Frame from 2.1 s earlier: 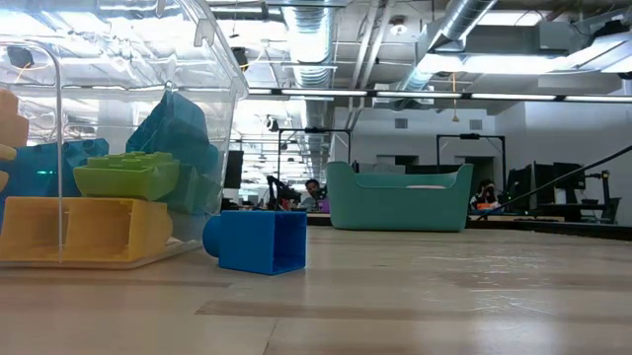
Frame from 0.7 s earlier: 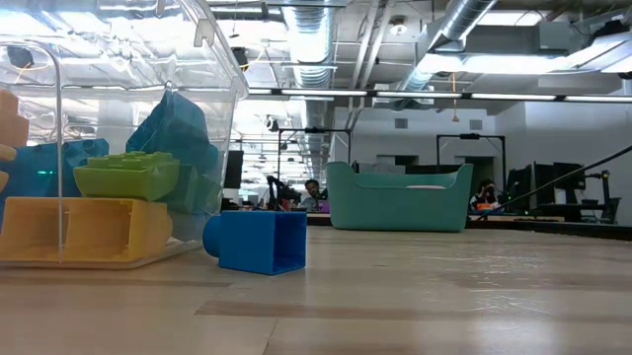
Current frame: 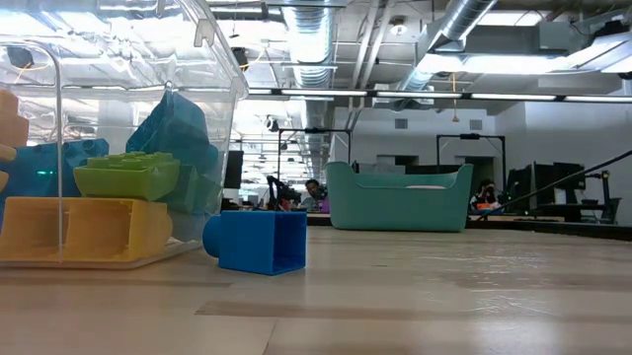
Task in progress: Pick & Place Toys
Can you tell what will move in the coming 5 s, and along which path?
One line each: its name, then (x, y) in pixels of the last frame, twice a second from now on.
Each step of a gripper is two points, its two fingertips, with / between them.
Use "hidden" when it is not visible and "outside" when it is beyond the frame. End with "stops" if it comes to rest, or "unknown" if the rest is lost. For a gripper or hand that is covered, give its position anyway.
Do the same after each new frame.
long teal toy block: hidden (65, 14) (47, 108) (55, 108) (57, 133) stops
robot's right gripper: outside outside outside outside/(401, 10) outside/(406, 9) outside outside outside/(289, 43) outside/(332, 20) outside/(294, 15) (194, 121)/(288, 153)

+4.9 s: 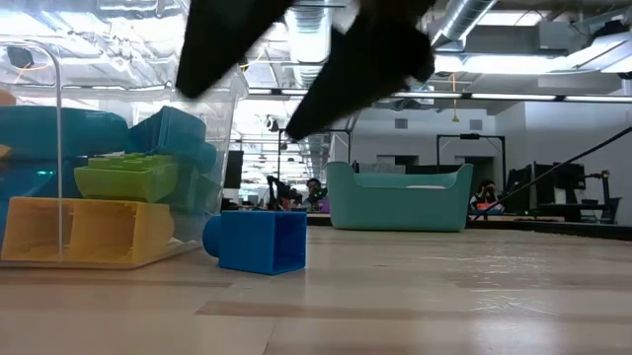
small blue toy block: (257, 242) (263, 240) (268, 238) (318, 143) hidden hidden hidden hidden hidden hidden hidden
robot's right gripper: (194, 81)/(291, 129) (225, 228)/(304, 226) (256, 260)/(298, 253) (336, 203)/(352, 204) outside outside outside outside outside outside outside

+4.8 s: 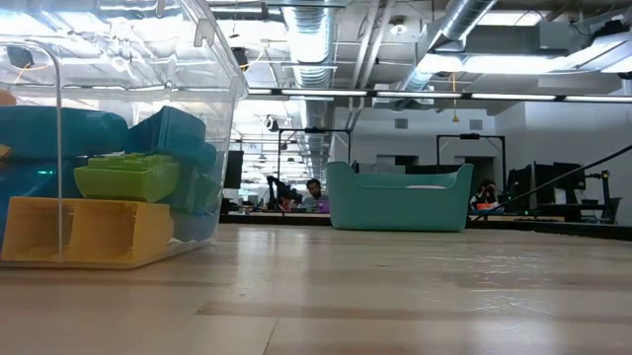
robot's left gripper: outside outside outside outside (154, 69)/(141, 51) (152, 59)/(128, 21) outside (157, 22)/(157, 22) (138, 19)/(138, 19) (147, 70)/(147, 70) (159, 81)/(158, 80)

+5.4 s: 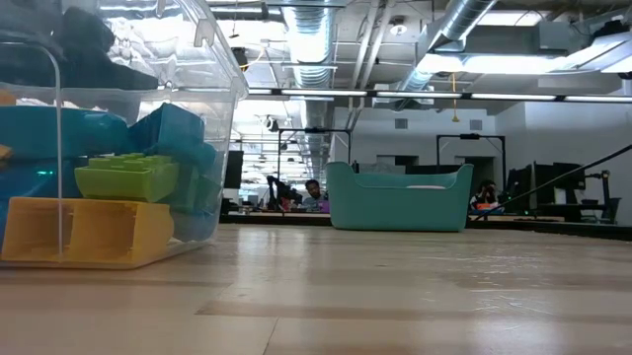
robot's left gripper: (162, 86)/(162, 86) (164, 99)/(163, 99) stops
robot's right gripper: outside outside (438, 19)/(438, 19) (490, 48)/(490, 48) (501, 88)/(501, 88) (500, 94)/(500, 94) stops

